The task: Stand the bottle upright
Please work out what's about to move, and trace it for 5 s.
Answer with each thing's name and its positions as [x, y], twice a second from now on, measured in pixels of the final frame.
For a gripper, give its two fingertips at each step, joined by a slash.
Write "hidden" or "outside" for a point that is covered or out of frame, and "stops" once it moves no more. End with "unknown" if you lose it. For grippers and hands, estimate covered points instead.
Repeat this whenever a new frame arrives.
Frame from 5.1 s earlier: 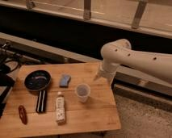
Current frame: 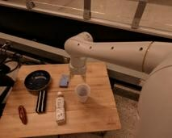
robot's right gripper: [68, 82]/[85, 81] [62, 83]/[82, 81] [57, 83]/[82, 81] [56, 83]/[81, 81] [54, 84]/[79, 81] [52, 84]/[78, 81] [50, 84]/[76, 81] [48, 84]/[74, 81] [48, 85]/[73, 81] [47, 86]/[72, 82] [47, 87]/[72, 84]

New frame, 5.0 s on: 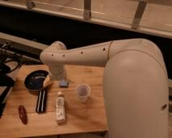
robot's right gripper: [47, 87]/[72, 84] [47, 89]/[72, 85] [46, 90]/[71, 85] [44, 91]/[67, 86] [46, 95]/[68, 89] [45, 96]/[68, 91] [46, 100]/[68, 95] [49, 100]/[64, 97] [52, 99]/[60, 97] [55, 97]/[56, 97] [54, 96]/[56, 96]

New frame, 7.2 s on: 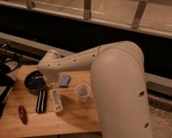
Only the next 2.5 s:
white labelled plastic bottle: [56, 99] [57, 96] [56, 94] [56, 92] [57, 89] [57, 86]
robot's right gripper: [52, 86]/[53, 85] [53, 83]/[54, 82] [52, 81]/[53, 81] [52, 80]/[53, 80] [53, 77]/[54, 76] [53, 74]/[54, 73]

